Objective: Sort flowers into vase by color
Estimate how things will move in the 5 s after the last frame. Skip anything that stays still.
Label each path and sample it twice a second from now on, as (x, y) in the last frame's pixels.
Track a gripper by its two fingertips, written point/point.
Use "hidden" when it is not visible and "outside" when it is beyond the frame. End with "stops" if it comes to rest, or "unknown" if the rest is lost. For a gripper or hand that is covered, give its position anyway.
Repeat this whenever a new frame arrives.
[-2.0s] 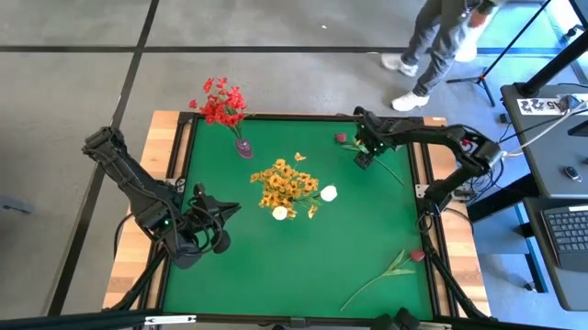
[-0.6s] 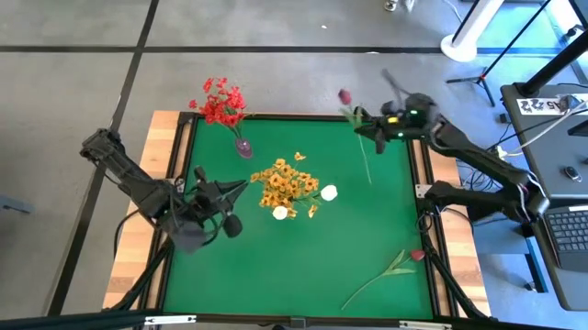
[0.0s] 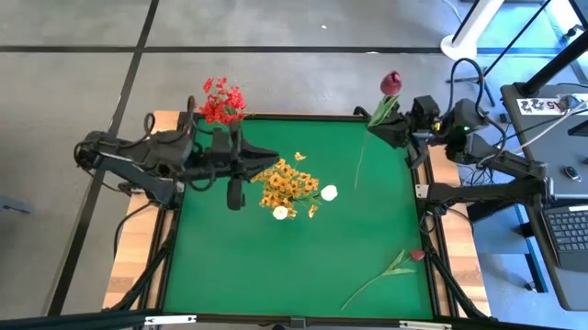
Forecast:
dark red tulip: (379, 114) (328, 116) (309, 118) (289, 121) (266, 125) (238, 129) (220, 124) (219, 111) (229, 109) (242, 111) (243, 113)
robot's left gripper: (279, 155)/(279, 159) (300, 144)/(301, 158) (298, 140)/(300, 151) (295, 146)/(296, 146) (259, 139)/(259, 140) (240, 143)/(240, 143) (223, 129)/(223, 129) (221, 115)/(221, 115) (236, 110)/(236, 110) (241, 113)/(241, 113) (240, 118)/(240, 118)
robot's right gripper: (368, 128)/(368, 127) (318, 134)/(318, 134) (294, 136)/(294, 136) (294, 144)/(293, 142) (336, 155)/(327, 136) (352, 150)/(351, 134) (344, 138)/(347, 126) (341, 140)/(344, 128) (341, 141)/(344, 128) stops

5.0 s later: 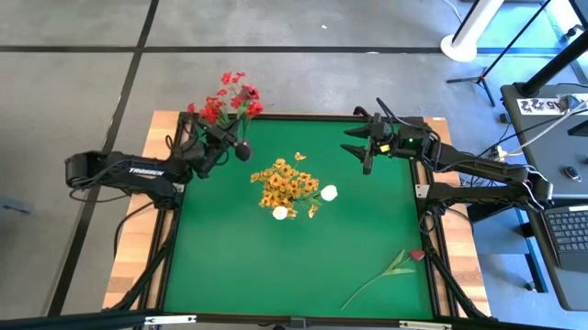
dark red tulip: (243, 113) (243, 113) (243, 114) (247, 116) (247, 122) (244, 128) stops
robot's left gripper: (240, 118)/(240, 118) (244, 118)/(244, 118) (244, 117)/(244, 117) (246, 123)/(246, 123) (243, 127)/(245, 129) (232, 130)/(241, 137) (227, 136)/(238, 144) (247, 179)/(251, 191) (242, 189)/(245, 202) (241, 195)/(244, 208) (242, 199)/(245, 212)
robot's right gripper: (341, 145)/(344, 133) (341, 145)/(344, 133) (341, 145)/(344, 133) (341, 147)/(345, 135) (341, 147)/(345, 134) (342, 147)/(345, 135) (342, 148)/(345, 136) (359, 178)/(358, 166) (373, 236)/(371, 224) (387, 268)/(384, 255) (390, 276)/(389, 263)

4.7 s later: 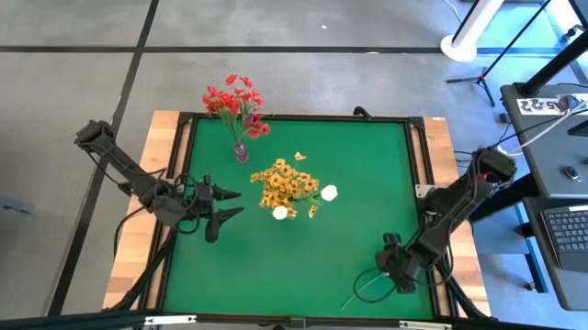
dark red tulip: (390, 271) (388, 267) (379, 256) (367, 245) (356, 228) (349, 186) (339, 136) (319, 121) (313, 120) (310, 122) (307, 125)
robot's left gripper: (241, 196)/(243, 209) (244, 201)/(246, 214) (246, 206)/(246, 219) (240, 196)/(238, 212) (231, 182)/(226, 199) (248, 146)/(248, 164) (284, 121)/(286, 135) (288, 118)/(290, 128) (289, 125)/(290, 135) stops
robot's right gripper: (389, 277)/(386, 263) (390, 267)/(390, 263) (382, 250)/(382, 250) (366, 230)/(366, 230) (359, 233)/(358, 233) (346, 181)/(346, 181) (338, 130)/(338, 130) (319, 120)/(319, 120) (312, 117)/(312, 117) (309, 122)/(309, 122) (306, 126)/(306, 126)

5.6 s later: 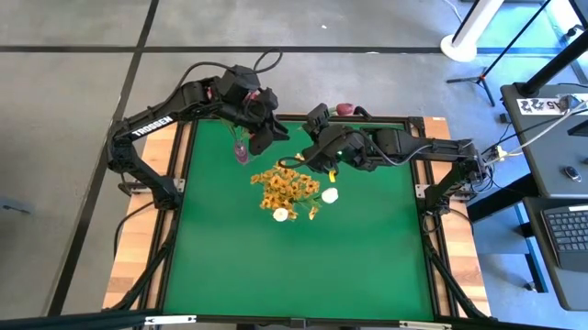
dark red tulip: (306, 127) (306, 127) (307, 125) (308, 123) (302, 112) (261, 64) (235, 86) (228, 96) (221, 106) (224, 111) (232, 112)
robot's left gripper: (287, 133)/(288, 139) (287, 132)/(287, 137) (289, 138)/(289, 138) (291, 135)/(291, 136) (291, 130)/(291, 130) (251, 93)/(251, 93) (234, 106)/(234, 106) (227, 117)/(227, 117) (223, 124)/(223, 124) (224, 127)/(224, 127) (232, 123)/(232, 123)
robot's right gripper: (306, 126)/(306, 126) (306, 126)/(306, 126) (305, 126)/(305, 126) (307, 123)/(306, 123) (315, 123)/(314, 113) (332, 126)/(339, 107) (334, 138)/(335, 122) (337, 134)/(338, 122) (330, 144)/(332, 134) stops

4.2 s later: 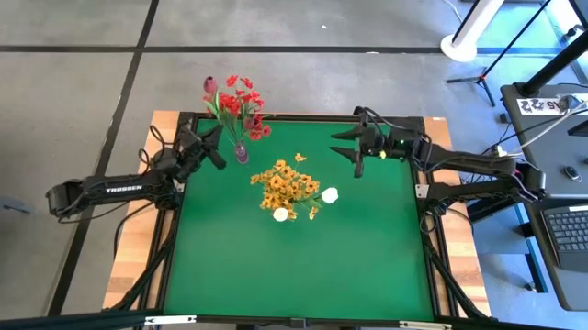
dark red tulip: (245, 128) (246, 130) (246, 132) (246, 138) (246, 153) (245, 161) stops
dark red tulip: (219, 110) (227, 111) (235, 112) (242, 116) (246, 124) (252, 128) stops
bunch of small red flowers: (235, 108) (236, 109) (236, 109) (236, 111) (238, 118) (239, 122) stops
robot's left gripper: (222, 126)/(222, 126) (227, 127)/(227, 127) (236, 127)/(236, 127) (240, 134)/(240, 134) (239, 133)/(242, 136) (229, 125)/(234, 129) (237, 142)/(238, 143) (222, 154)/(222, 154) (217, 164)/(217, 164) (229, 177)/(229, 177) (231, 178)/(231, 178)
robot's right gripper: (330, 147)/(331, 137) (330, 148)/(331, 139) (330, 149)/(331, 139) (330, 150)/(331, 140) (330, 151)/(332, 141) (330, 151)/(332, 141) (336, 146)/(339, 137) (362, 156)/(362, 151) (376, 153)/(376, 153) (377, 160)/(377, 160) (374, 157)/(374, 156)

